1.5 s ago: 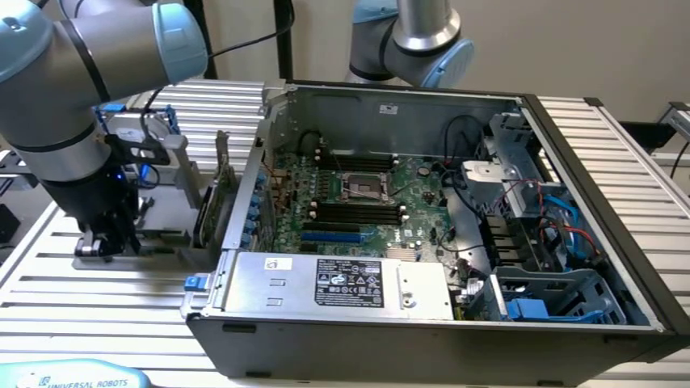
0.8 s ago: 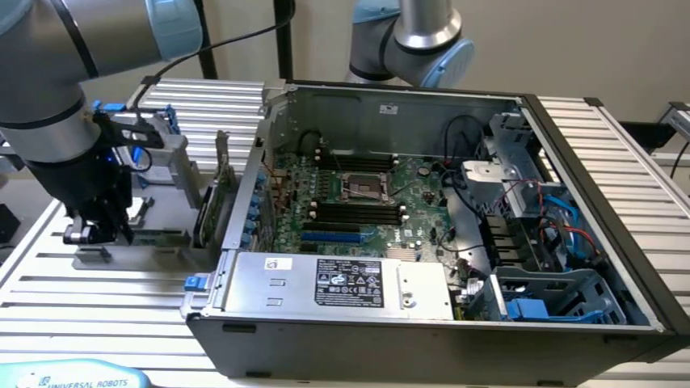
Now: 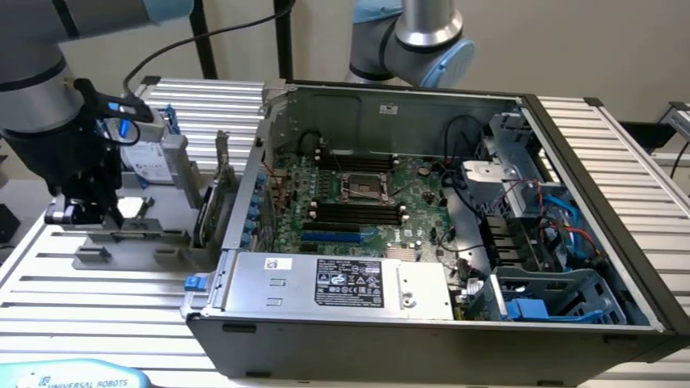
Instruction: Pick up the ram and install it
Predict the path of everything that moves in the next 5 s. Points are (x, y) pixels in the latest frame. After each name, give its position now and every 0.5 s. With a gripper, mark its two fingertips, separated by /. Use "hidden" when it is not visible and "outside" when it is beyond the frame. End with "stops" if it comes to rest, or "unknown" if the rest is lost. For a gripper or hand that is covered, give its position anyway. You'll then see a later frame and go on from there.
green RAM module: (110, 223) (109, 212) (109, 201) (108, 190) (119, 177) (132, 164) (146, 151) (167, 150) (188, 149) (209, 148) (230, 147)
gripper: (115, 224)/(114, 227) (110, 213)/(109, 215) (109, 202)/(107, 204) (114, 189)/(113, 191) (126, 176)/(125, 178) (140, 161)/(139, 163) (155, 150)/(155, 152) (176, 146)/(175, 148) (197, 145)/(197, 147) (219, 145)/(219, 147) (241, 145)/(240, 147)

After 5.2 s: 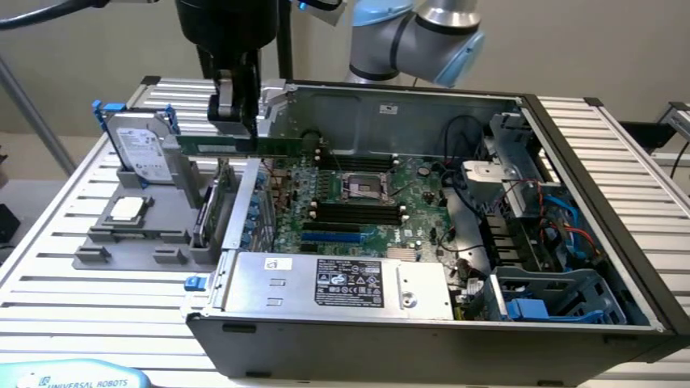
green RAM module: (238, 147) (261, 147) (281, 147) (300, 147) (319, 147) (336, 146) (345, 142) (354, 139) (359, 140) stops
gripper: (249, 145)/(249, 148) (270, 146)/(269, 148) (290, 148)/(290, 150) (311, 149)/(311, 151) (331, 149)/(331, 151) (342, 146)/(342, 147) (350, 142)/(350, 143) (358, 138)/(359, 140) (365, 139)/(366, 141) stops

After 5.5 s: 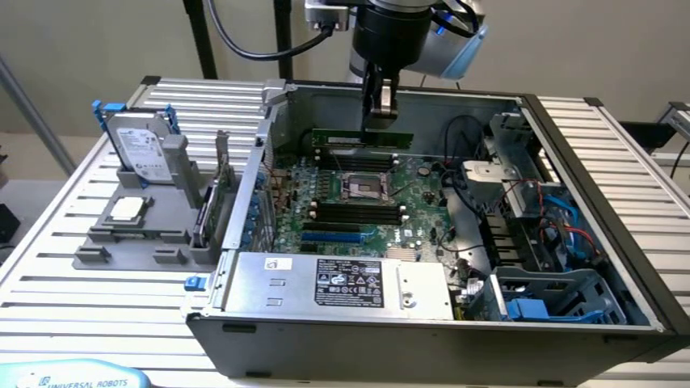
green RAM module: (362, 140) (362, 140) (362, 141) (362, 144) (361, 149) (360, 155) (360, 161) (361, 166) (361, 172) (362, 178) (362, 183)
gripper: (367, 139)/(367, 140) (367, 139)/(367, 140) (367, 139)/(367, 141) (366, 144)/(366, 145) (366, 149)/(366, 151) (365, 155)/(365, 157) (364, 162)/(365, 163) (364, 168)/(364, 170) (366, 174)/(366, 176) (368, 179)/(368, 181) (368, 184)/(368, 185)

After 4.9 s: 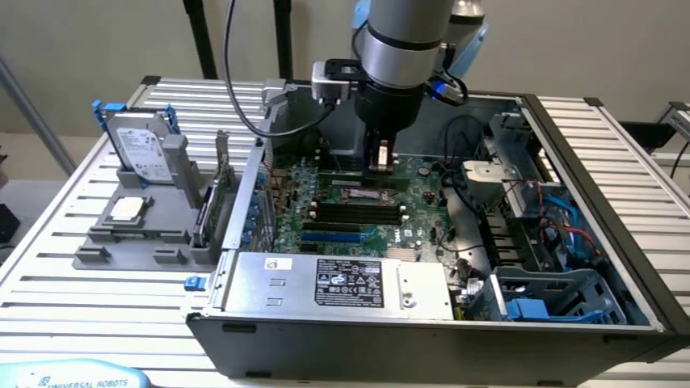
green RAM module: (362, 182) (362, 187) (362, 191) (361, 196) (361, 201) (361, 203) (361, 204) stops
gripper: (368, 183)/(368, 184) (367, 187)/(367, 189) (367, 191)/(367, 193) (366, 196)/(366, 197) (366, 200)/(366, 201) (365, 204)/(365, 206) stops

